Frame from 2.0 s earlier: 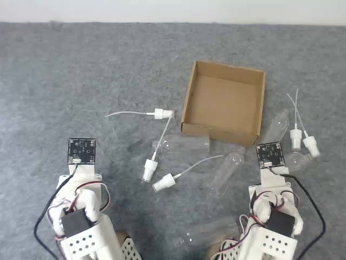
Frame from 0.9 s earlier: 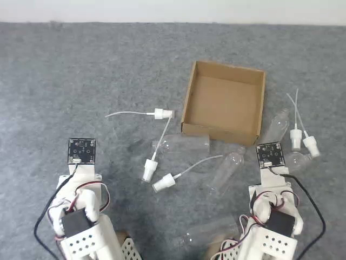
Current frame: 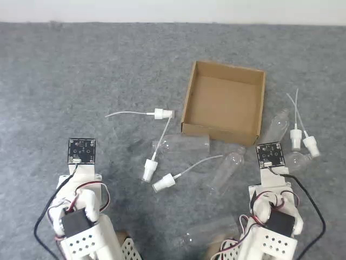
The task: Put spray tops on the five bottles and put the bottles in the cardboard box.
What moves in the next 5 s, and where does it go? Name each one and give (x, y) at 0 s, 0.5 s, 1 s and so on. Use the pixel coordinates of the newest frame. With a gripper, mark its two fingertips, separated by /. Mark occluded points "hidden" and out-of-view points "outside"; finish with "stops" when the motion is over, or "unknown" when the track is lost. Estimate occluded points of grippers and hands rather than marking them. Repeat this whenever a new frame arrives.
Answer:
clear plastic bottle: (275, 131) (275, 131) (275, 131) (275, 131) (275, 131) (275, 131) (276, 123) stops
right gripper: (261, 191)/(266, 190) (261, 191)/(266, 190) (261, 191)/(266, 190) (261, 191)/(266, 190) (261, 191)/(266, 190) (259, 190)/(265, 190) (260, 168)/(272, 169) (269, 158)/(285, 165) (279, 148)/(297, 161) (288, 138)/(310, 157) (291, 141)/(314, 162)

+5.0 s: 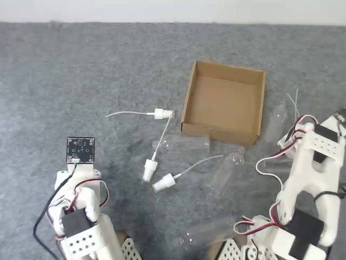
left gripper: (85, 183)/(90, 183) (85, 183)/(90, 183) (85, 183)/(90, 183) (85, 177)/(91, 180) (96, 147)/(109, 157) (137, 119)/(153, 133) (150, 105)/(167, 116) (150, 106)/(163, 117) (132, 104)/(148, 110) (148, 97)/(164, 109) (149, 102)/(159, 108)
right gripper: (291, 141)/(314, 162) (298, 145)/(320, 167) (317, 159)/(337, 173) (322, 168)/(340, 175) stops

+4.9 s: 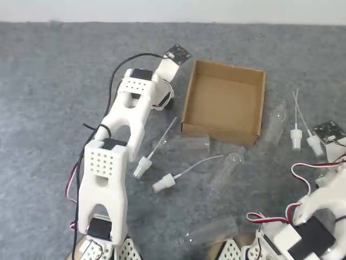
white spray top with tube: hidden (132, 115) (109, 124) (86, 132) (91, 140) (113, 148) (126, 151) (122, 147) (118, 146) (117, 160) (117, 162)
left gripper: (150, 101)/(162, 108) (142, 105)/(150, 109) (118, 109)/(126, 113) (93, 114)/(102, 117) (96, 122)/(105, 125) (118, 134)/(126, 137) (130, 139)/(138, 141) (127, 134)/(135, 136) (122, 131)/(131, 133) (122, 142)/(131, 145) (121, 144)/(130, 146)
right gripper: (323, 169)/(341, 175) (323, 169)/(341, 175) (322, 169)/(340, 176) (322, 169)/(340, 176) (321, 171)/(339, 177) (320, 173)/(338, 178) (320, 174)/(339, 179) (323, 174)/(340, 181) (323, 172)/(341, 181) (313, 162)/(335, 173) (312, 173)/(333, 179)

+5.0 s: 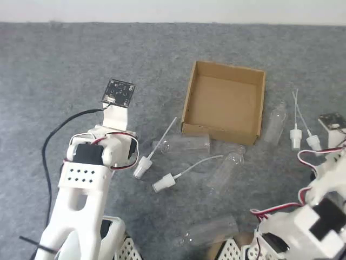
white spray top with tube: (117, 162) (116, 161) (110, 152) (98, 126) (91, 104) (84, 82) (93, 81) (114, 95) (129, 107) (142, 117) (146, 116)
clear plastic bottle: hidden hidden hidden hidden hidden (154, 153) (155, 154) (157, 155) (159, 149) (161, 138) (162, 136)
clear plastic bottle: (208, 232) (208, 232) (207, 233) (202, 235) (197, 239) (192, 244) (190, 246) stops
left gripper: (121, 144)/(130, 146) (121, 142)/(130, 144) (117, 121)/(127, 123) (99, 77)/(113, 78) (79, 61)/(94, 59) (60, 44)/(76, 39) (68, 46)/(84, 41) (96, 62)/(110, 58) (114, 78)/(128, 76) (126, 95)/(140, 95) (127, 92)/(146, 91)
right gripper: (312, 173)/(333, 179) (314, 173)/(334, 180) (294, 152)/(317, 154) (230, 119)/(254, 111) (189, 131)/(214, 120) (148, 144)/(174, 129) (134, 151)/(159, 134) (137, 154)/(162, 137) (139, 151)/(161, 130) (141, 143)/(158, 118) (143, 137)/(163, 117)

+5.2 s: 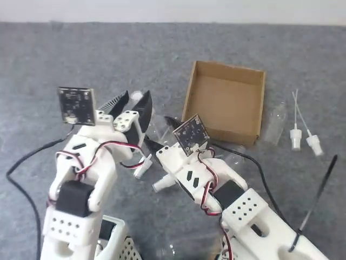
white spray top with tube: (148, 116) (148, 116) (149, 116) (160, 105) (153, 72) (138, 82) (139, 93) (140, 93) (141, 91) (154, 81) (199, 46)
clear plastic bottle: (163, 135) (162, 135) (162, 135) (170, 126) (164, 95) (151, 104) (149, 114) (150, 113) (150, 111) (161, 100) (200, 64)
left gripper: (128, 90)/(149, 90) (99, 81)/(122, 78) (114, 87)/(137, 86) (100, 100)/(124, 99) (124, 118)/(157, 124) (132, 119)/(166, 133) (133, 115)/(164, 136) (132, 115)/(163, 136) (131, 115)/(162, 135) (126, 114)/(161, 128) (124, 115)/(159, 122)
right gripper: (144, 135)/(164, 116) (143, 132)/(164, 116) (143, 134)/(165, 117) (153, 122)/(177, 108) (145, 91)/(172, 77) (133, 102)/(159, 87) (132, 112)/(158, 97) (132, 111)/(158, 97) (132, 108)/(159, 96) (142, 95)/(170, 85) (183, 55)/(212, 52)

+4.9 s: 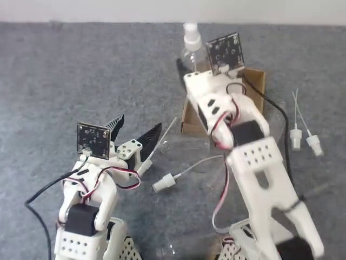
white spray top with tube: (194, 48) (210, 45) (211, 53) (212, 54) (212, 54) (212, 54) (212, 55) (213, 56) (214, 57) (216, 57) (217, 57)
clear plastic bottle: (195, 67) (209, 63) (209, 69) (210, 70) (210, 70) (210, 70) (210, 71) (211, 72) stops
left gripper: (124, 114)/(162, 122) (123, 115)/(147, 120) (123, 115)/(132, 116) stops
right gripper: (178, 58)/(208, 53) (194, 53)/(221, 52) (196, 59)/(221, 59) (197, 60)/(221, 60) (197, 60)/(221, 60) (197, 60)/(221, 60) (199, 61)/(222, 61) (200, 62)/(223, 62) (201, 62)/(223, 62) (202, 63)/(226, 63) (203, 62)/(228, 63)

